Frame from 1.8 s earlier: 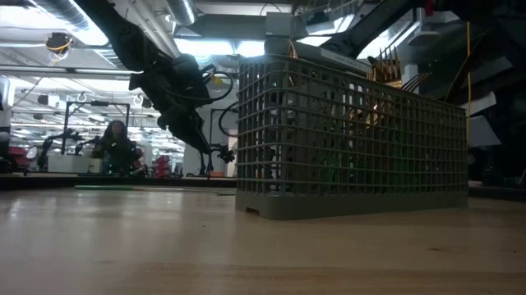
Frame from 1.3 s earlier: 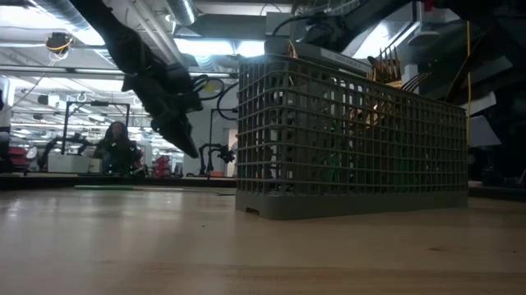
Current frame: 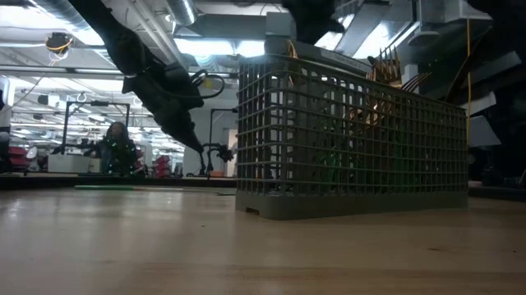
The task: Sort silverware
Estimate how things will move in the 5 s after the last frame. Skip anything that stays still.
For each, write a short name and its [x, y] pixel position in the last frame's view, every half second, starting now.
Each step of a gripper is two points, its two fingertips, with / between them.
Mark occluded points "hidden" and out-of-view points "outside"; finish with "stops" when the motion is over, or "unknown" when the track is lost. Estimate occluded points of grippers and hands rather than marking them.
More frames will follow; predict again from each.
green-handled gold knife: hidden hidden hidden [394, 37] [400, 75] [402, 106] [401, 118] stops
robot's left gripper: [201, 153]/[200, 152] [206, 150]/[206, 148] [213, 149]/[212, 147] [217, 148]/[216, 145] [218, 148]/[218, 144] [218, 148]/[218, 144] [218, 148]/[218, 144] [210, 145]/[209, 142] [159, 147]/[158, 144] [130, 173]/[130, 173] [138, 179]/[137, 180]
robot's right gripper: [300, 56]/[302, 57] outside outside [389, 32]/[391, 33] [411, 79]/[414, 78] [420, 90]/[425, 89] [423, 83]/[428, 82] [425, 74]/[430, 73] [406, 31]/[410, 32] outside outside

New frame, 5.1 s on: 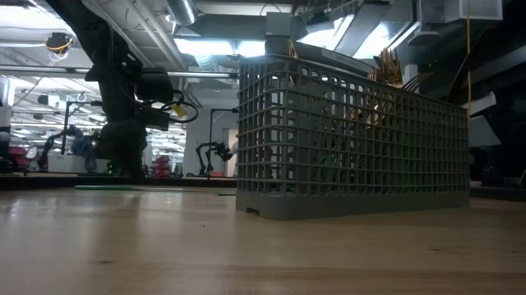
green-handled gold knife: [129, 188] [129, 188] [129, 188] [127, 188] [125, 188] [145, 181] [169, 175] [209, 183] [225, 190] stops
robot's left gripper: [138, 179]/[137, 180] [138, 180]/[136, 180] [138, 180]/[136, 180] [131, 191]/[130, 192] [130, 191]/[130, 191] [138, 189]/[138, 189] [178, 169]/[179, 167] [216, 128]/[216, 127] [224, 131]/[224, 130] [229, 166]/[233, 165] [225, 192]/[230, 193]
robot's right gripper: outside outside [352, 25]/[351, 27] [350, 64]/[349, 66] [346, 48]/[344, 51] [346, 49]/[345, 52] [346, 50]/[345, 53] [345, 52]/[344, 55] [336, 57]/[336, 60] [328, 77]/[329, 80] [328, 77]/[329, 80]

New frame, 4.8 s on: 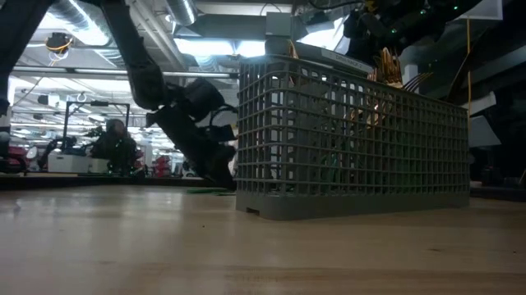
green-handled gold knife: [227, 191] [221, 191] [215, 190] [209, 190] [209, 190] [216, 191] [223, 192] stops
robot's left gripper: [230, 189]/[235, 189] [217, 196]/[219, 196] [216, 196]/[217, 196] [212, 191]/[213, 191] [215, 191]/[216, 190] [226, 185]/[227, 184] [236, 176]/[237, 175] [237, 184]/[237, 185] [230, 187]/[231, 188] [233, 190]/[235, 191] [220, 197]/[221, 197]

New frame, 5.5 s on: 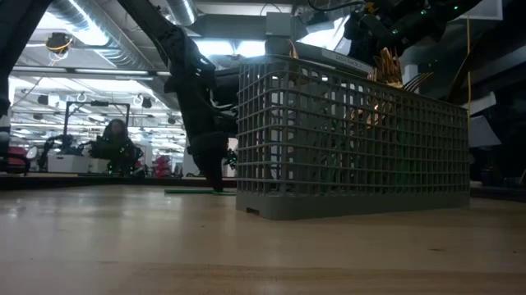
green-handled gold knife: [220, 192] [225, 192] [228, 193] [228, 193] [228, 193] [226, 192] [220, 190] [213, 189] [210, 187] [213, 187] [217, 190]
robot's left gripper: [214, 196]/[214, 196] [222, 189]/[222, 189] [228, 187]/[229, 187] [227, 187]/[229, 188] [230, 189]/[232, 190] [218, 198]/[220, 198] [201, 201]/[202, 201] [209, 192]/[210, 192] [214, 185]/[214, 185] [216, 184]/[216, 184] [220, 189]/[220, 189]

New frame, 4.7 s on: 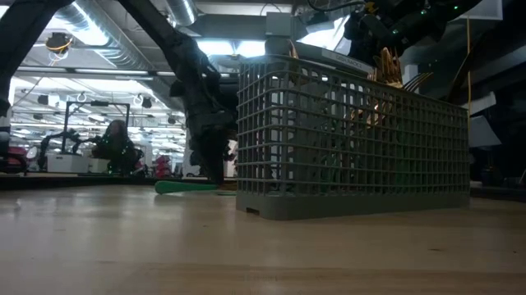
green-handled gold knife: [215, 187] [219, 192] [223, 193] [229, 193] [223, 193] [214, 193] [200, 192] [186, 192] stops
robot's left gripper: [218, 186]/[218, 186] [219, 191]/[219, 191] [219, 191]/[219, 191] [223, 185]/[225, 185] [221, 185]/[224, 184] [211, 192]/[215, 192] [196, 193]/[198, 194] [180, 194]/[180, 194] [188, 194]/[188, 195] stops

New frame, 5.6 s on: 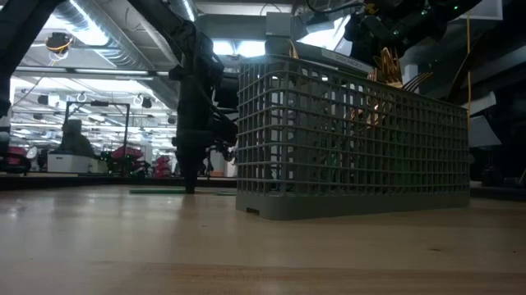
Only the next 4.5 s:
green-handled gold knife: [188, 192] [205, 192] [215, 192] [215, 192] [216, 192] [221, 192] stops
robot's left gripper: [189, 192]/[189, 193] [204, 182]/[204, 182] [229, 179]/[229, 180] [225, 190]/[225, 191] [215, 197]/[215, 198] [221, 195]/[221, 195] [226, 191]/[226, 191] [229, 189]/[229, 190] [232, 189]/[232, 191] [214, 195]/[213, 196]

